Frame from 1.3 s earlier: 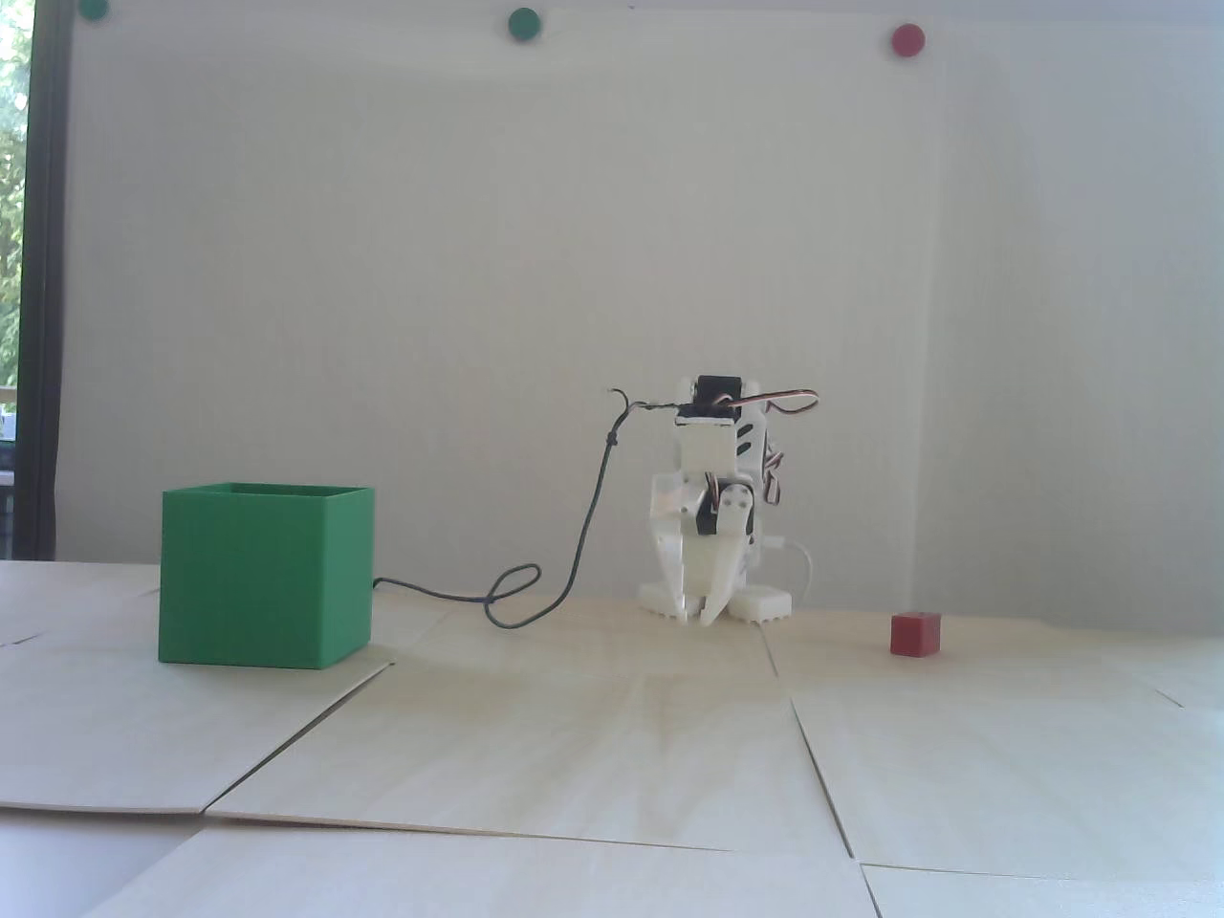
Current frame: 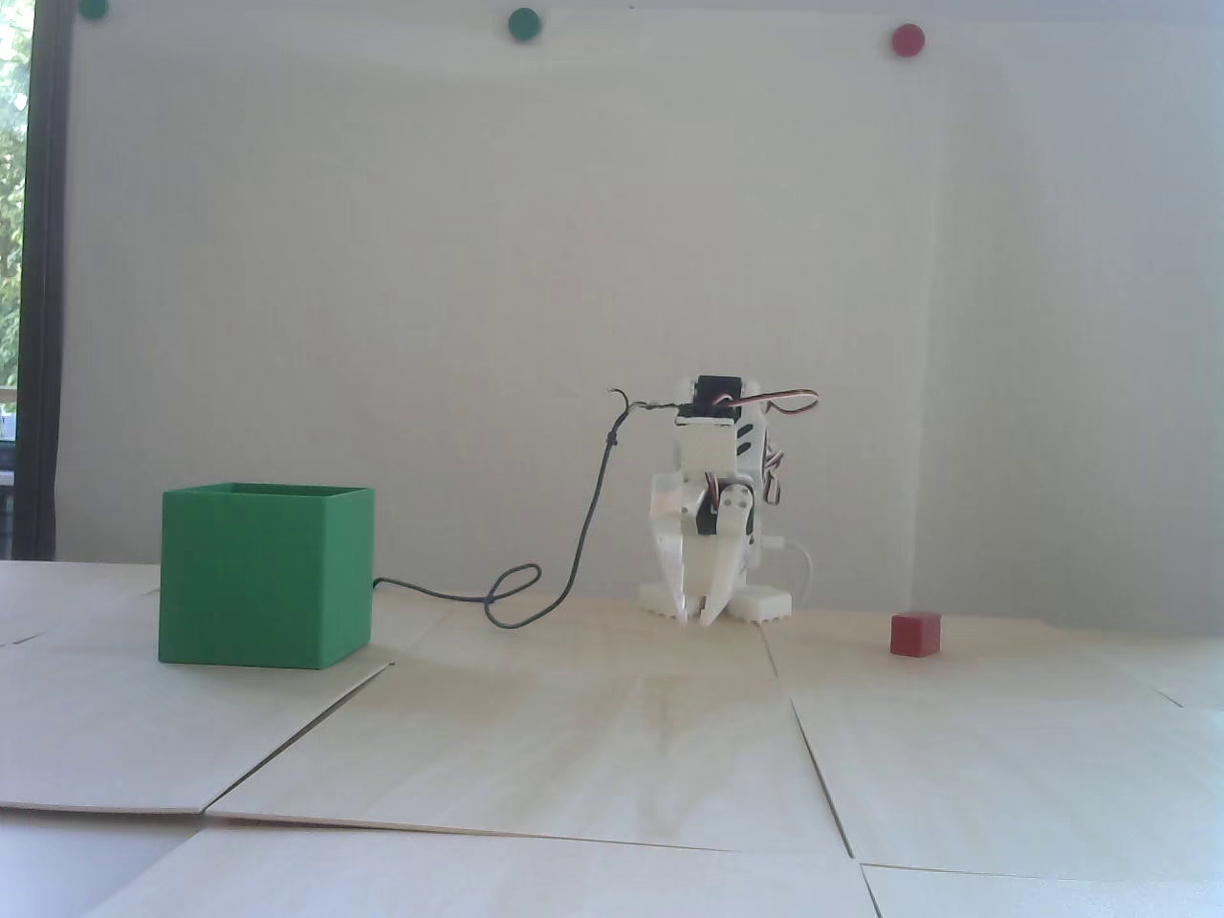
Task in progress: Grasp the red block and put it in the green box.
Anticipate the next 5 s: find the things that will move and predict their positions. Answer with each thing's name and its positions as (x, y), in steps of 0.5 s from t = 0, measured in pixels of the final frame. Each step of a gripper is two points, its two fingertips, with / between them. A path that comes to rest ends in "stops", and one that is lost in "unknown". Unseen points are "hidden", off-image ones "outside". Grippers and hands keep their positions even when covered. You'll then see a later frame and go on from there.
gripper: (692, 617)/(692, 617) (692, 617)/(692, 617) (692, 617)/(692, 617) (692, 617)/(692, 617) (692, 617)/(692, 617) (777, 618)/(777, 618) (832, 576)/(832, 576) (877, 509)/(878, 509) (930, 557)/(949, 556) (943, 609)/(992, 606) (911, 616)/(980, 613)

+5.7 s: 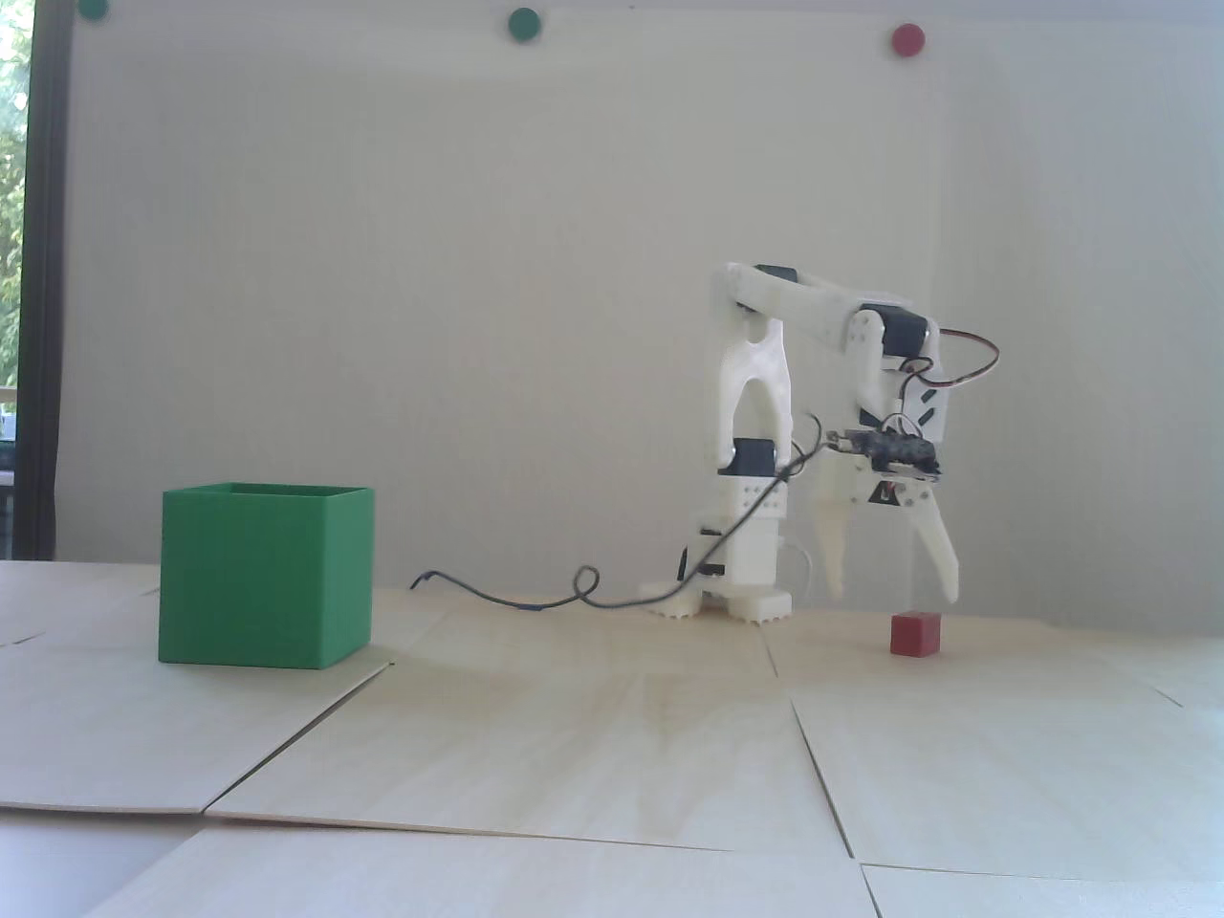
gripper: (853, 606)/(921, 614) (836, 644)/(901, 658) (856, 647)/(919, 659) (881, 642)/(922, 647) (881, 641)/(912, 646) (877, 643)/(939, 652) (866, 644)/(928, 660) (860, 643)/(920, 661) (803, 625)/(858, 651) (817, 624)/(861, 640) (810, 598)/(857, 612)

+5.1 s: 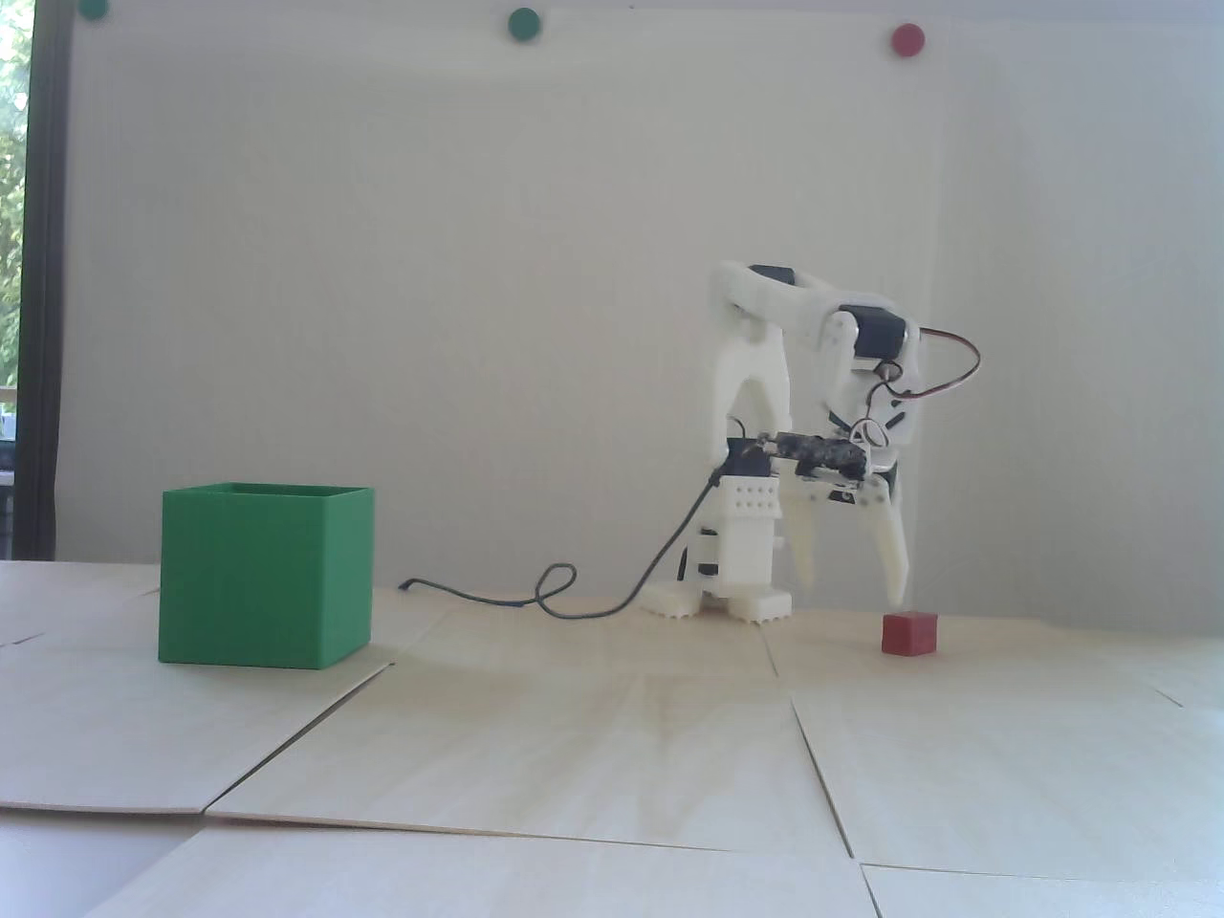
gripper: (804, 591)/(850, 604) (795, 588)/(841, 599) (801, 602)/(848, 614) (716, 596)/(758, 607) (814, 595)/(862, 603) (817, 612)/(862, 619) (792, 605)/(841, 611) (772, 603)/(820, 609) (825, 604)/(869, 608) (839, 605)/(878, 607) (844, 639)/(908, 640)

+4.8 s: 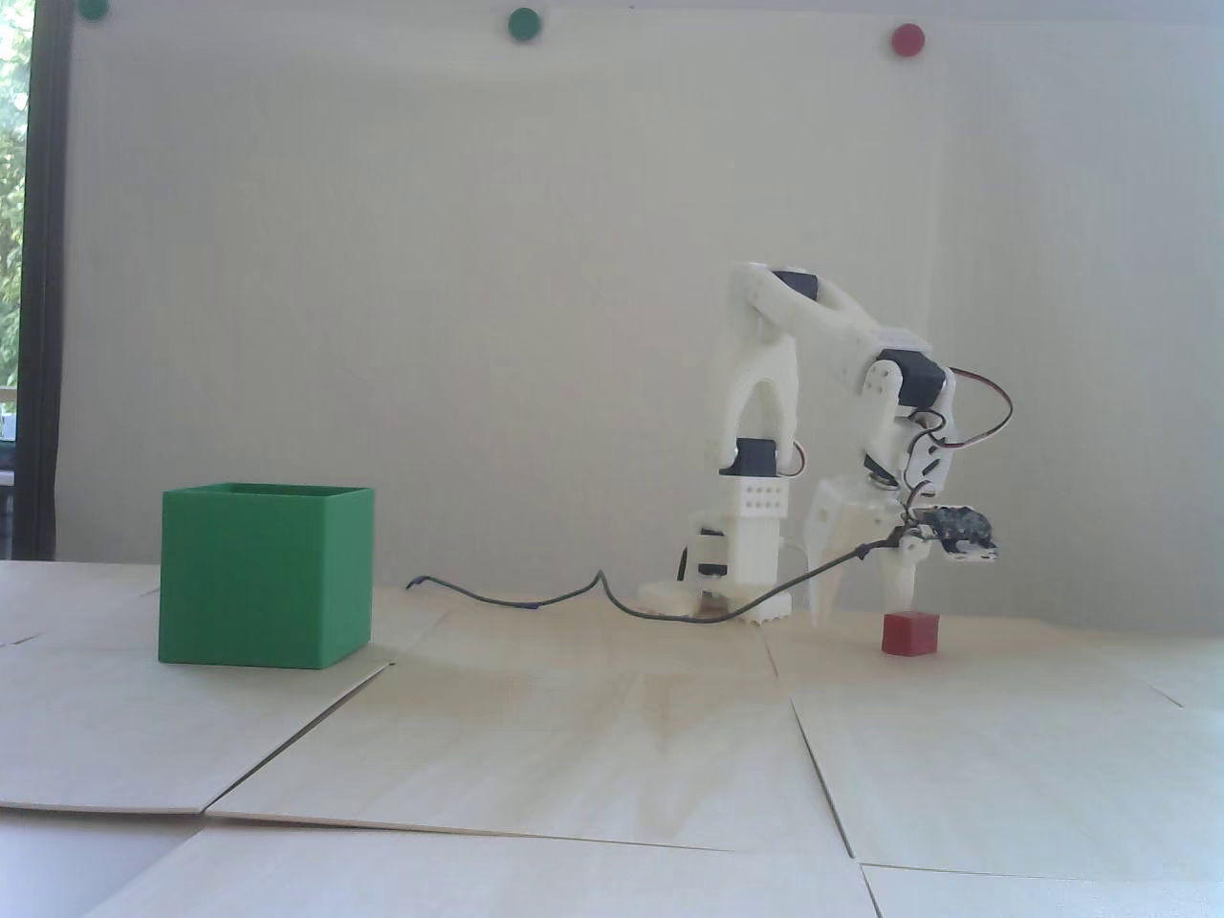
red block: (910, 633) (914, 635) (908, 634) (884, 632) stops
gripper: (838, 638)/(880, 639) (852, 636)/(922, 637) (857, 661)/(930, 662) (858, 664)/(880, 665) (862, 663)/(928, 664) (802, 647)/(889, 657) (754, 630)/(839, 645) (736, 637)/(820, 650) (800, 564)/(887, 571) (839, 611)/(905, 620) (855, 572)/(880, 572)

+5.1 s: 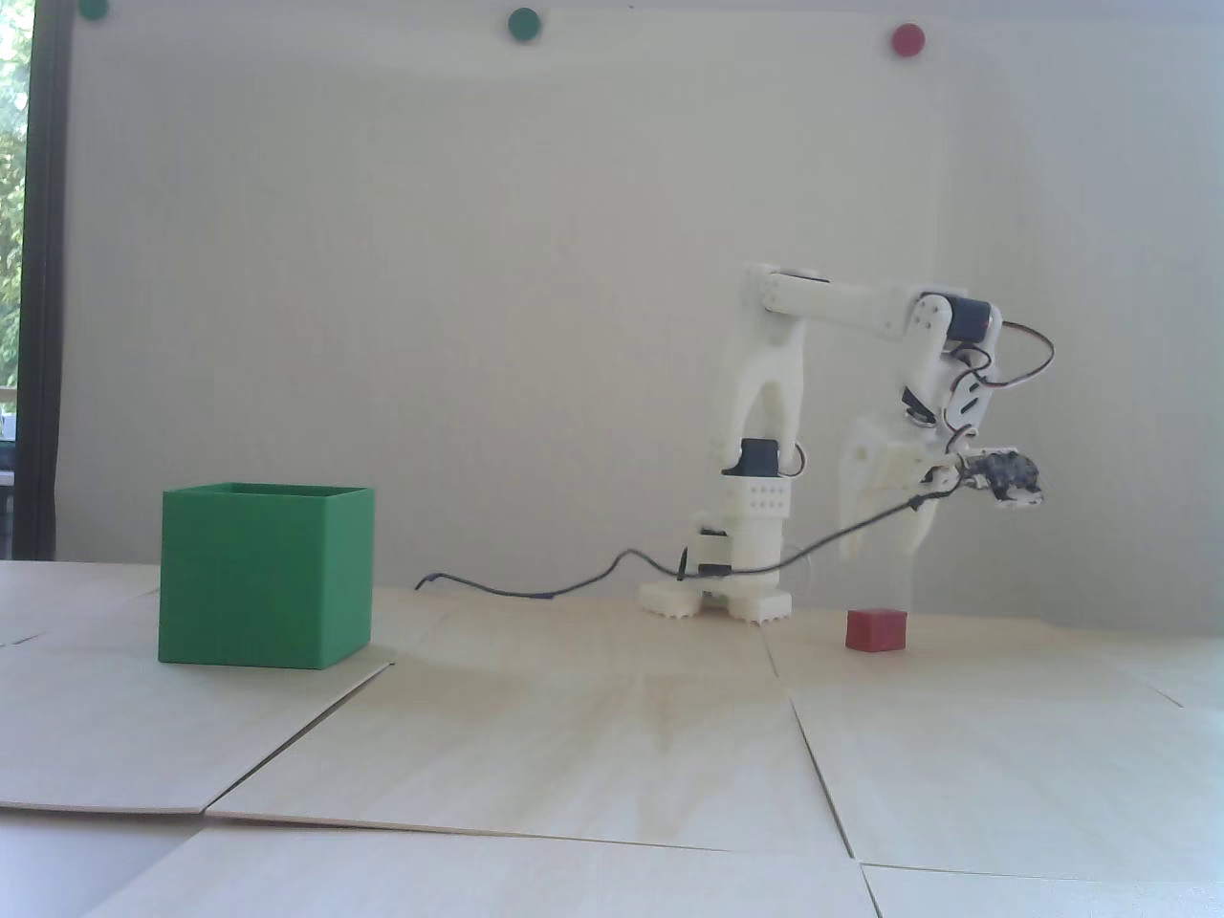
red block: (876, 629) (876, 629) (871, 629) (864, 629) (622, 470) (321, 272) hidden hidden hidden hidden hidden
gripper: (855, 572)/(888, 573) (848, 621)/(898, 621) (852, 635)/(904, 635) (847, 637)/(869, 637) (714, 518)/(743, 519) (312, 252)/(320, 239) (284, 210)/(298, 183) (376, 345)/(376, 344) (683, 518)/(683, 518) (708, 623)/(708, 623) (703, 618)/(703, 618)

